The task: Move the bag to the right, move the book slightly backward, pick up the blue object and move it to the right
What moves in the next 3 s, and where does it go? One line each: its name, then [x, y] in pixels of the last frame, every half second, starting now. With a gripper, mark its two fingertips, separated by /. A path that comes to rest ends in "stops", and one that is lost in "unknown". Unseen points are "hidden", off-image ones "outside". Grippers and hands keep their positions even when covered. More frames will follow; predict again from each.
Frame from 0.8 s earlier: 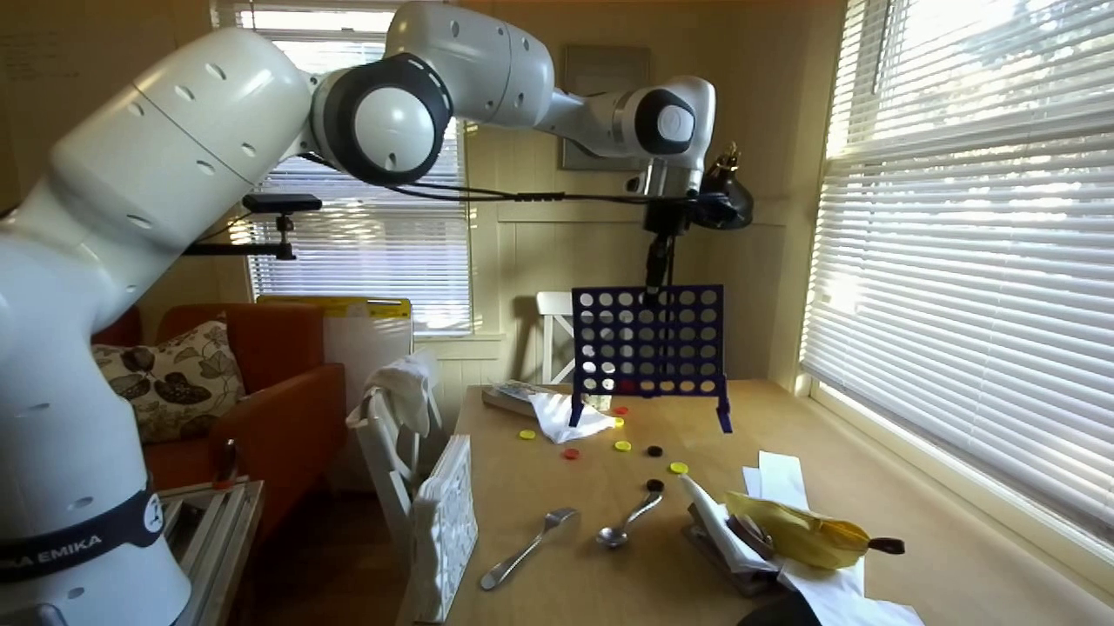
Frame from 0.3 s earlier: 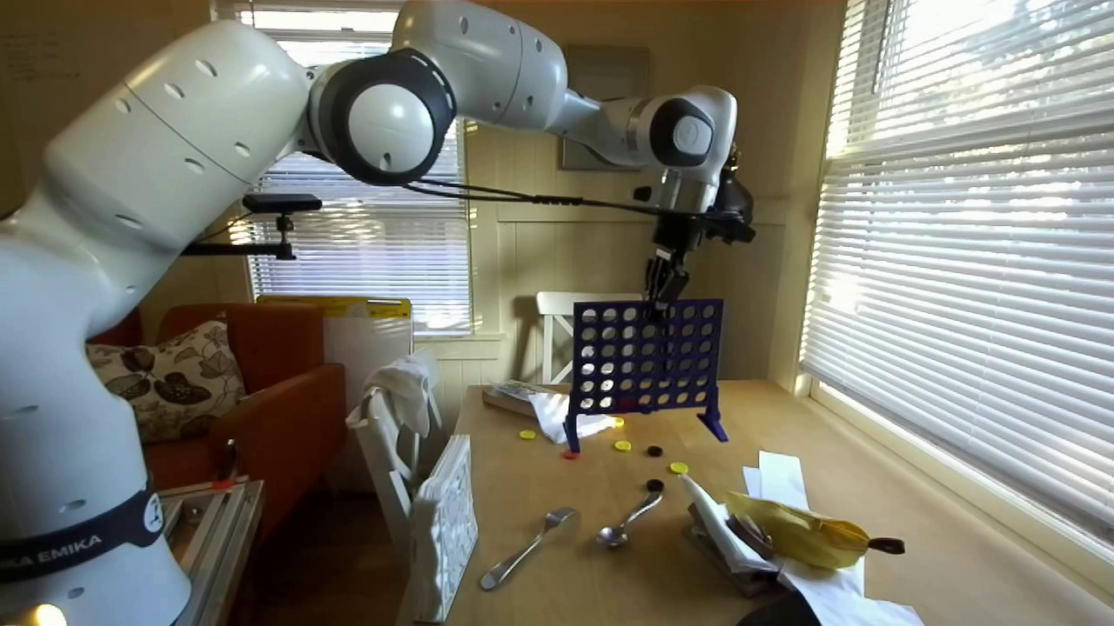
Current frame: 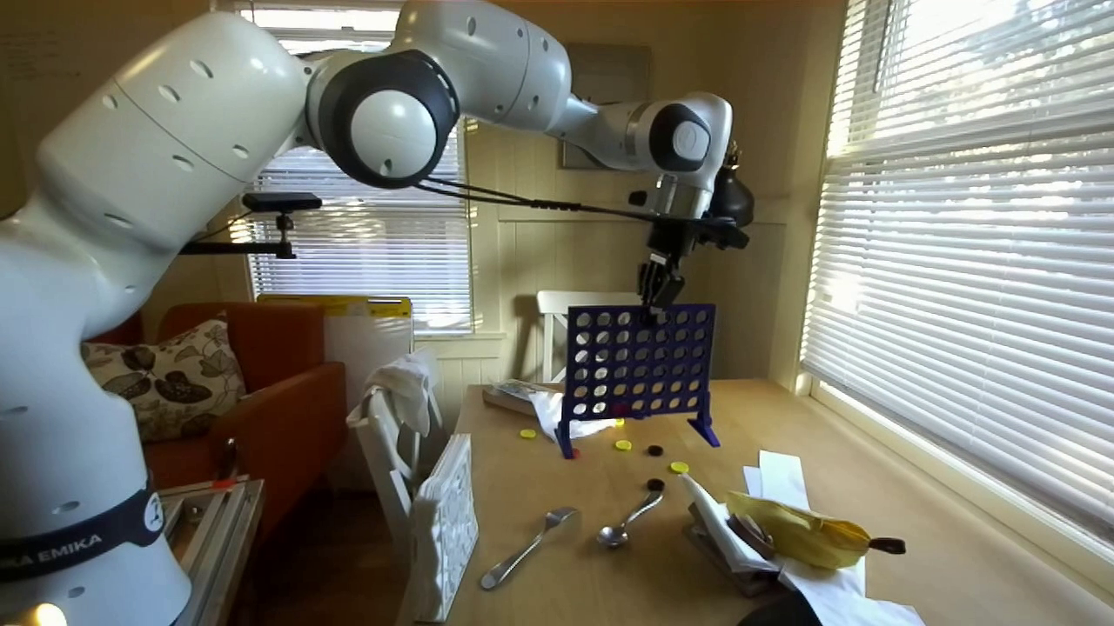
blue Connect Four grid: [639, 367] [667, 401] [668, 405] [668, 406] [668, 409] [662, 418] [661, 419]
gripper: [646, 327]/[650, 329] [673, 357]/[676, 359] [683, 363]/[687, 365] [676, 366]/[679, 369] [672, 370]/[673, 374] [667, 370]/[673, 380] [665, 320]/[675, 337]

